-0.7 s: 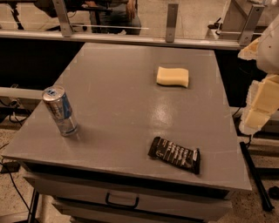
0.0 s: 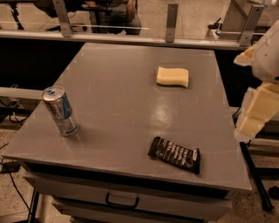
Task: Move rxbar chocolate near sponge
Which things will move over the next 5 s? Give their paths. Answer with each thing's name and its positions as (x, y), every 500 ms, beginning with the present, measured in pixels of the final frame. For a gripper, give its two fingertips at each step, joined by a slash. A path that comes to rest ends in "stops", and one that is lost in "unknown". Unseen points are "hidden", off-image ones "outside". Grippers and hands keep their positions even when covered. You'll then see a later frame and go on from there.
black chocolate RXBAR: (175, 155) (175, 155) (175, 155) (175, 155) (175, 155) (175, 155) (173, 157) (172, 159) (172, 159) (176, 149) (183, 125)
white gripper with yellow fingers: (241, 137)/(235, 61) (218, 160)/(215, 84) (196, 184)/(195, 108) (188, 189)/(188, 121) (181, 182)/(182, 138) (180, 180)/(181, 141) (180, 176)/(180, 146) (180, 173)/(180, 148) (180, 172)/(180, 148) (184, 161)/(184, 138) (190, 136)/(191, 115)

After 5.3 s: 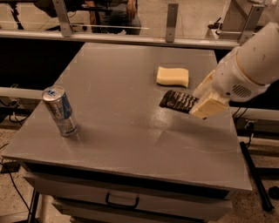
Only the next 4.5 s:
black chocolate RXBAR: (186, 104) (188, 100) (188, 87) (186, 68) (188, 59) (187, 62) (187, 68) (185, 74) stops
white gripper with yellow fingers: (193, 114)/(194, 95) (195, 110)/(196, 91) (194, 96)/(196, 79) (191, 77)/(194, 62) (193, 67)/(198, 54) (192, 69)/(197, 58) (191, 75)/(196, 65) (187, 86)/(196, 63) (187, 91)/(201, 54) (193, 89)/(205, 51)

